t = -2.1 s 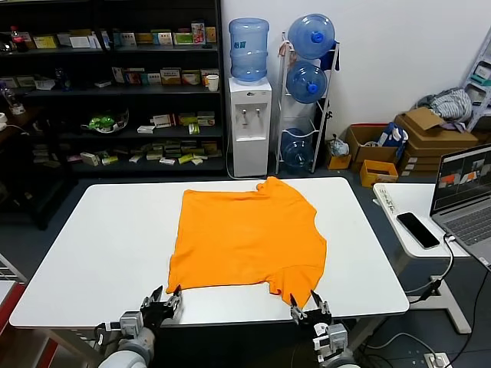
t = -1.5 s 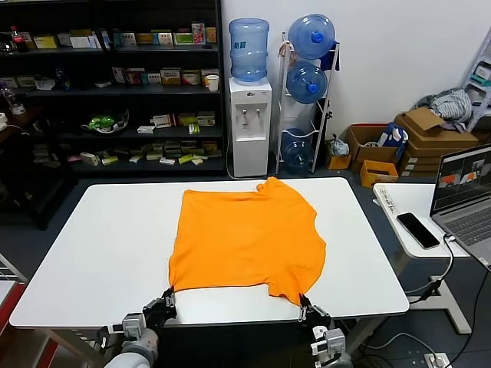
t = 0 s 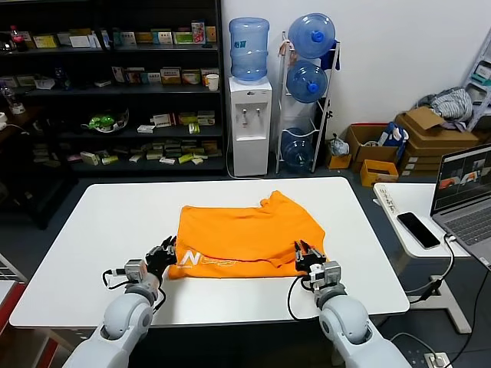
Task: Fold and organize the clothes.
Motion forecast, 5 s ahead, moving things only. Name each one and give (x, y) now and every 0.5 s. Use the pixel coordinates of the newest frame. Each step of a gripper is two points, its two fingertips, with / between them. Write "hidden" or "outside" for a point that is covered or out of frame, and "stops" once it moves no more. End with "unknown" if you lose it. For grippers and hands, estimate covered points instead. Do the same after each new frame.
orange T-shirt: (250, 239) (250, 239) (250, 242) (250, 248) (250, 253) (250, 263) (250, 271) (250, 271) (250, 271) (250, 273) (250, 279)
robot's left gripper: (171, 234)/(177, 234) (160, 256)/(183, 256) (155, 262)/(182, 261) (166, 268)/(179, 267) (167, 272)/(168, 272) (156, 301)/(160, 300) (149, 240)/(170, 238) (158, 228)/(182, 226) (171, 228)/(189, 227) (179, 229)/(184, 229) (175, 227)/(177, 227)
robot's right gripper: (306, 240)/(296, 241) (335, 258)/(309, 262) (339, 265)/(313, 268) (331, 269)/(321, 270) (336, 278)/(333, 278) (347, 294)/(339, 295) (329, 224)/(307, 226) (300, 215)/(277, 217) (287, 216)/(273, 218) (281, 215)/(279, 215) (289, 213)/(287, 213)

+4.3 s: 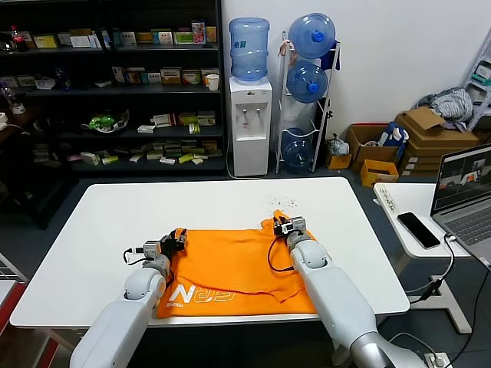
orange T-shirt: (250, 271) (250, 277) (250, 282) (250, 288) (250, 288) (250, 288) (243, 287) (211, 284) (180, 281) (167, 280) (174, 280)
robot's left gripper: (177, 228)/(187, 228) (178, 228)/(180, 227) (173, 237)/(175, 237) (172, 265)/(177, 265) (163, 278)/(185, 279) (163, 286)/(185, 285) (169, 287)/(174, 286) (123, 265)/(126, 265) (74, 248)/(77, 248) (166, 256)/(168, 255) (191, 260)/(200, 260)
robot's right gripper: (282, 217)/(276, 218) (284, 209)/(282, 210) (302, 233)/(300, 233) (313, 266)/(306, 267) (332, 278)/(307, 282) (339, 278)/(307, 282) (342, 275)/(310, 278) (340, 271)/(309, 273) stops

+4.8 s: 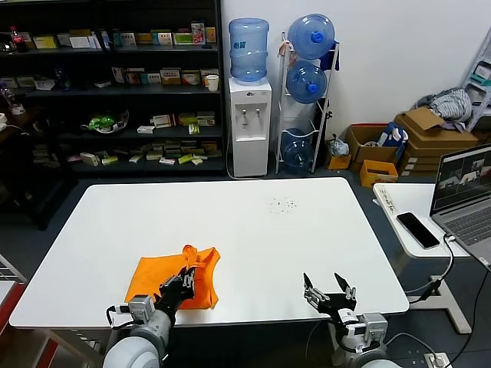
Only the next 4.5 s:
orange T-shirt: (173, 280) (174, 281) (174, 281) (174, 281) (177, 280) (161, 277) (111, 270) (90, 266) (180, 270) (213, 277)
robot's left gripper: (190, 260)/(193, 260) (160, 261)/(180, 259) (109, 269)/(137, 266) (120, 275)/(145, 273) (136, 273)/(146, 272) (141, 255)/(144, 255) (65, 233)/(68, 234) (87, 240)/(89, 241) (208, 254)/(210, 254) (242, 251)/(254, 249)
robot's right gripper: (338, 274)/(307, 274) (336, 273)/(305, 273) (331, 274)/(300, 273) (333, 274)/(302, 273) (334, 274)/(303, 273) (334, 270)/(303, 270) (324, 265)/(294, 265) (328, 266)/(297, 265) (342, 273)/(311, 270) (341, 262)/(310, 262)

